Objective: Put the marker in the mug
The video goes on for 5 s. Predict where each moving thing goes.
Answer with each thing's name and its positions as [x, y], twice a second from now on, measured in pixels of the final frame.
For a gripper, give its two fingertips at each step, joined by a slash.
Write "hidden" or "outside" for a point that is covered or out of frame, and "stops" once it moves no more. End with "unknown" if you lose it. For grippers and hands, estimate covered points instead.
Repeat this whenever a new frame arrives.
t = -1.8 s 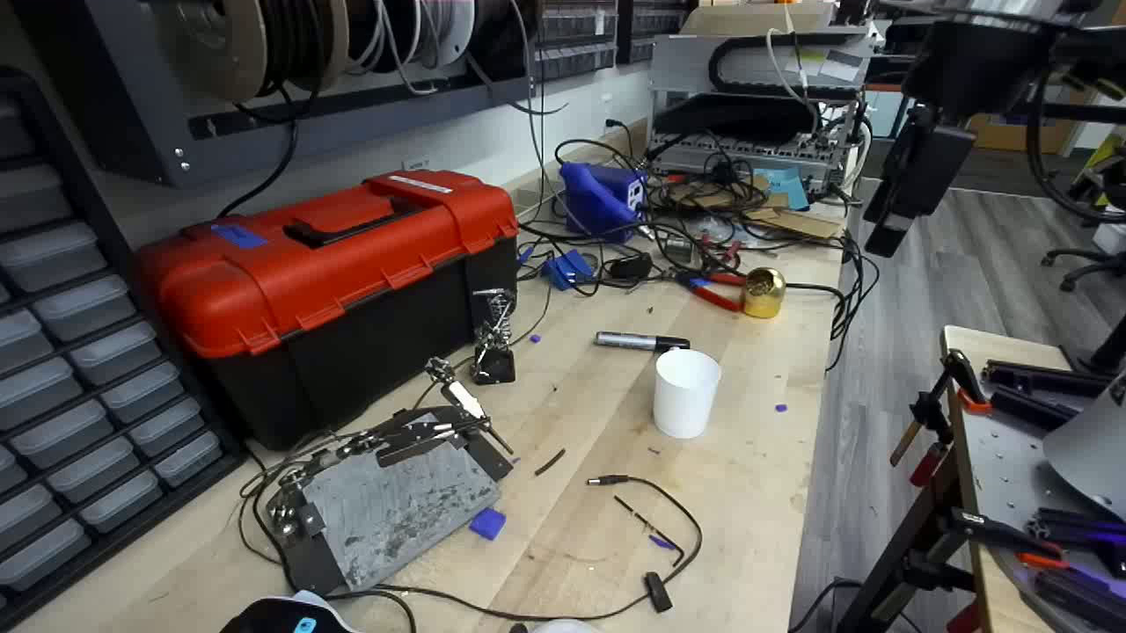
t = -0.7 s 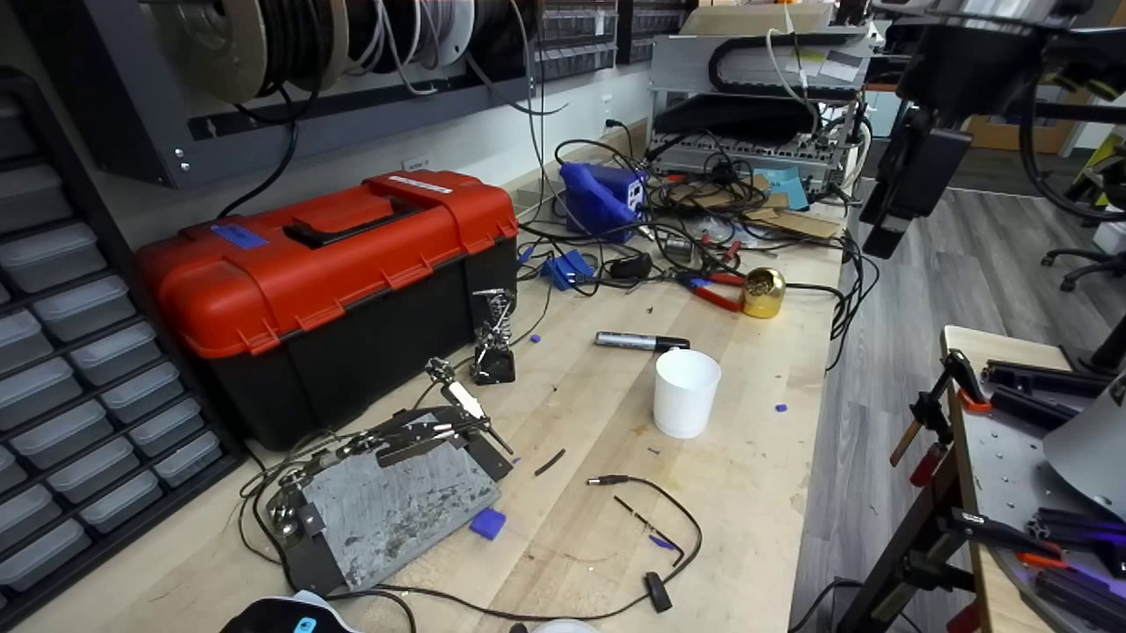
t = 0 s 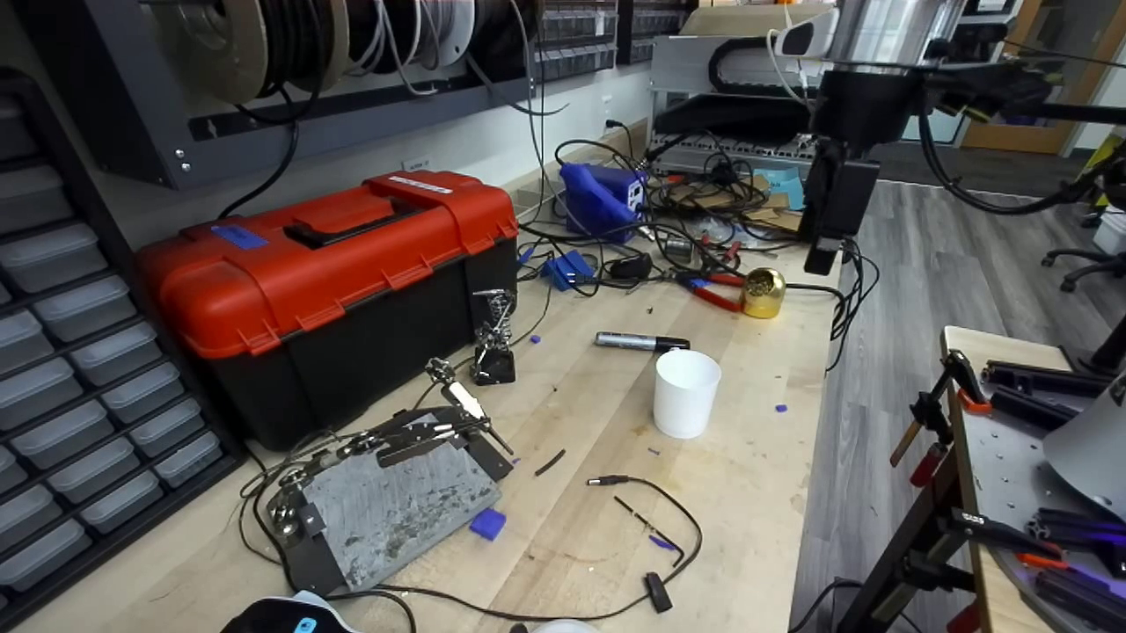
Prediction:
gripper: [804, 241]/[815, 269] [756, 241]/[765, 272] [719, 229]/[722, 259] [717, 231]/[721, 261] [704, 230]/[715, 264] [688, 245]/[694, 279] [674, 265]/[678, 298] [661, 285]/[663, 318] [658, 305]/[660, 339] [658, 314]/[659, 348] [662, 323]/[662, 356]

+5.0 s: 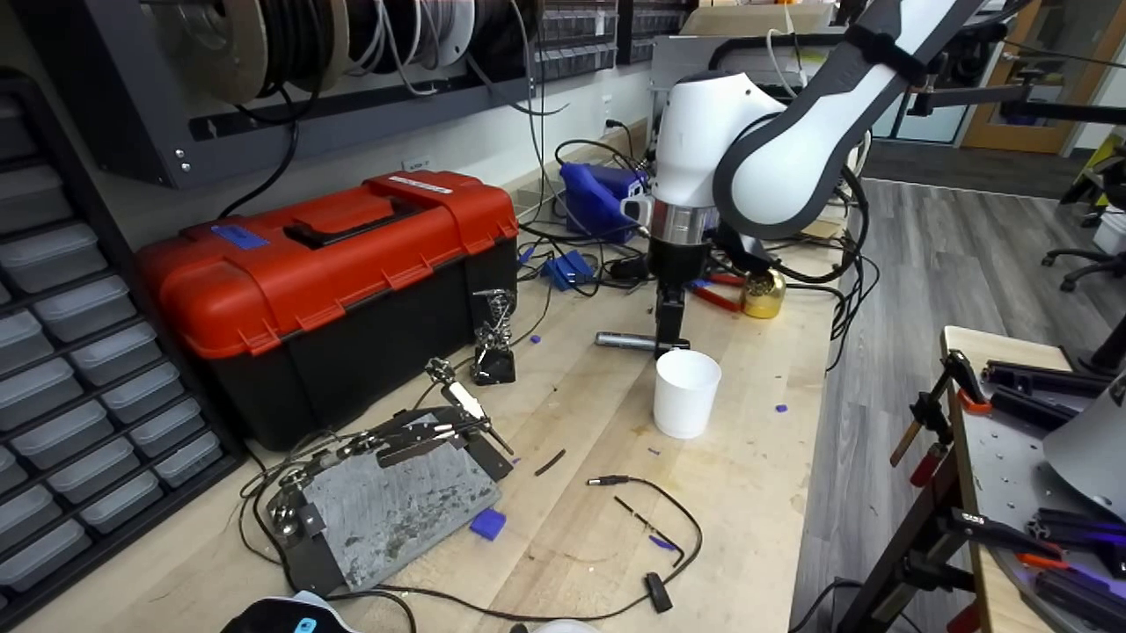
black and silver marker: [642, 341] [642, 341] [642, 341] [641, 338] [639, 328] [636, 318] [651, 304] [676, 288] [697, 280] [713, 271] [723, 272]
gripper: [662, 323]/[662, 356] [663, 325]/[662, 358] [668, 335]/[667, 366] [661, 343]/[660, 358] [660, 346]/[658, 356] [653, 327]/[652, 337] [665, 300]/[664, 309] [692, 285]/[693, 294] [719, 282]/[723, 290] [733, 262]/[742, 268] [743, 262]/[753, 268]

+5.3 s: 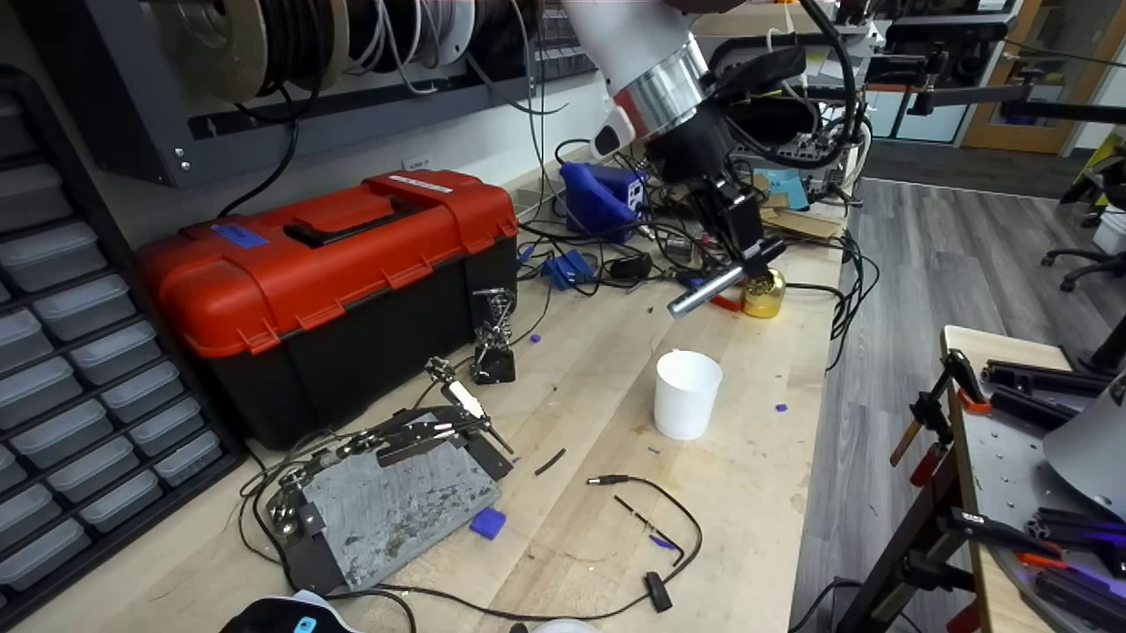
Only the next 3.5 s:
black and silver marker: [727, 278] [728, 285] [730, 297] [728, 310] [724, 324] [719, 337] [712, 352] [705, 366]
gripper: [744, 268]/[755, 274] [745, 271]/[757, 276] [744, 282]/[756, 288] [740, 294]/[753, 300] [735, 305]/[748, 311] [726, 324]/[740, 330] [724, 331]/[747, 341] [698, 313]/[740, 329]

